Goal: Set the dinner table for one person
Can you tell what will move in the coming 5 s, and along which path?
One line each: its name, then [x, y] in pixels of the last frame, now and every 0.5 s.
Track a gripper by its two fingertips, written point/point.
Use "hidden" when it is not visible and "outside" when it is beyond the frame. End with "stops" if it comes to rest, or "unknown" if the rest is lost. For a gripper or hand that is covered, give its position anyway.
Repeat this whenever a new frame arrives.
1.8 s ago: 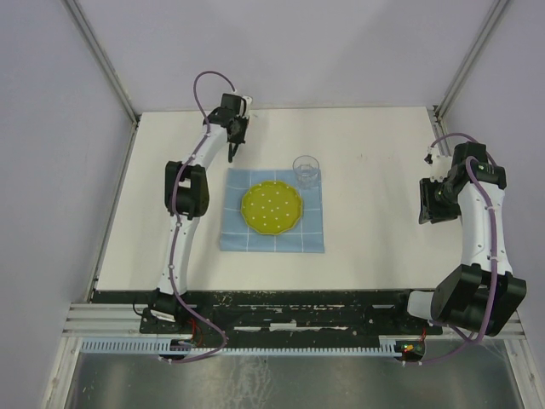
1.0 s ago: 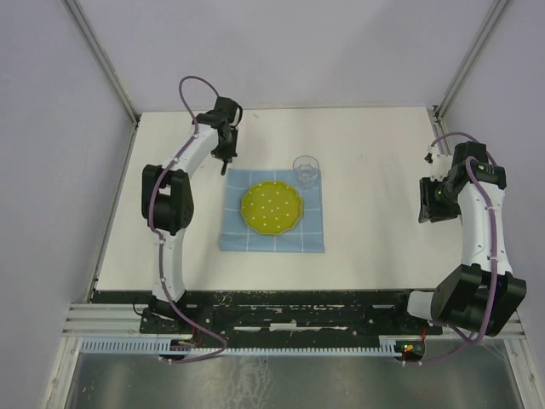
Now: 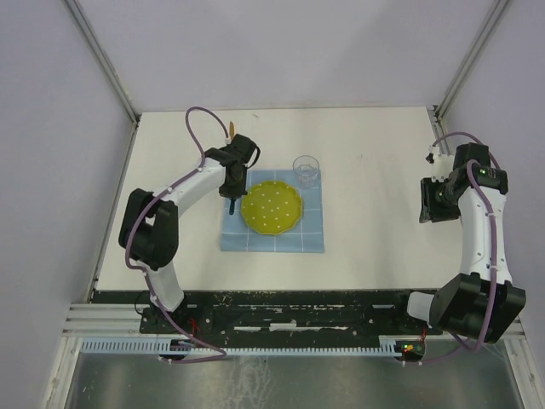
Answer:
gold fork with dark green handle: [235, 185] [237, 188] [237, 193] [237, 199] [235, 204] [234, 207] stops
robot's left gripper: [234, 197]/[234, 197] [236, 200]/[236, 200] [236, 204]/[236, 204] [237, 208]/[237, 208] [235, 212]/[235, 212] [234, 213]/[234, 213] [234, 214]/[236, 214] [231, 213]/[238, 214] [230, 177]/[239, 177] [215, 128]/[223, 128] [228, 145]/[235, 145]

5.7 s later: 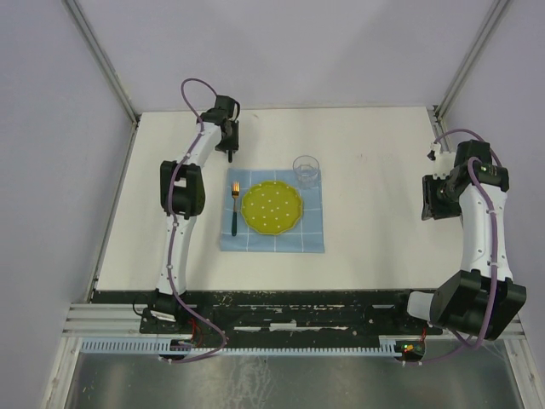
gold knife with dark green handle: [231, 141] [228, 135] [224, 128] [239, 136] [272, 160] [293, 188] [313, 210] [316, 214] [316, 216] [315, 218] [314, 221]
robot's left gripper: [226, 151]/[233, 151] [228, 150]/[228, 150] [225, 144]/[225, 144] [222, 138]/[222, 138] [270, 177]/[270, 177] [287, 201]/[287, 201] [314, 229]/[314, 229] [317, 227]/[317, 227] [316, 228]/[316, 228] [314, 237]/[314, 237] [316, 234]/[316, 234]
robot's right gripper: [423, 217]/[433, 217] [425, 218]/[434, 217] [426, 217]/[434, 217] [426, 216]/[434, 216] [427, 216]/[436, 216] [424, 223]/[433, 223] [423, 228]/[432, 227] stops

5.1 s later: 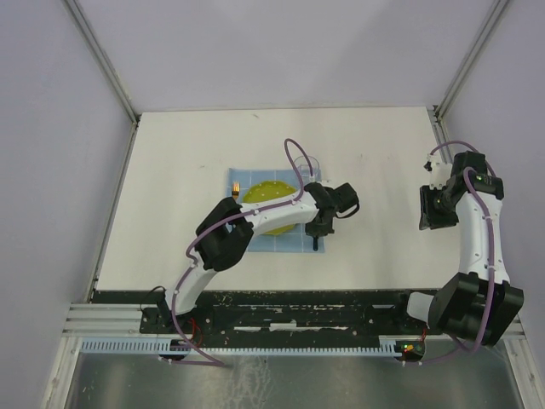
robot's left gripper: [316, 234]/[316, 234] [313, 231]/[313, 231] [310, 225]/[310, 225] [309, 224]/[309, 224] [310, 224]/[311, 224] [306, 224]/[319, 223] [296, 194]/[310, 194] [225, 198]/[230, 198] [224, 203]/[230, 203] [228, 203]/[233, 203] [227, 185]/[232, 186]

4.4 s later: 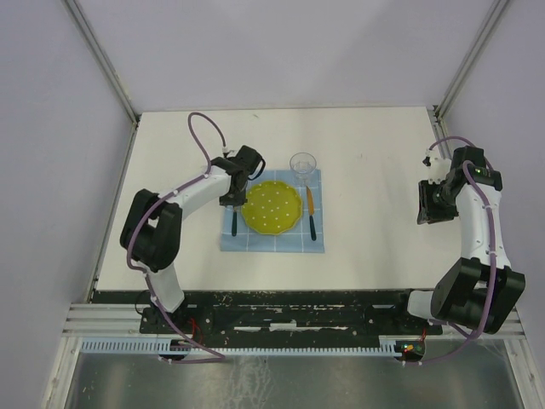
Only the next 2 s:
robot's left gripper: [227, 204]/[232, 204] [229, 189]/[233, 189] [198, 167]/[210, 168] [203, 173]/[220, 176] [207, 185]/[222, 189]
robot's right gripper: [419, 221]/[426, 221] [414, 222]/[423, 222] [389, 198]/[397, 196] [347, 185]/[354, 182] [348, 186]/[355, 183]

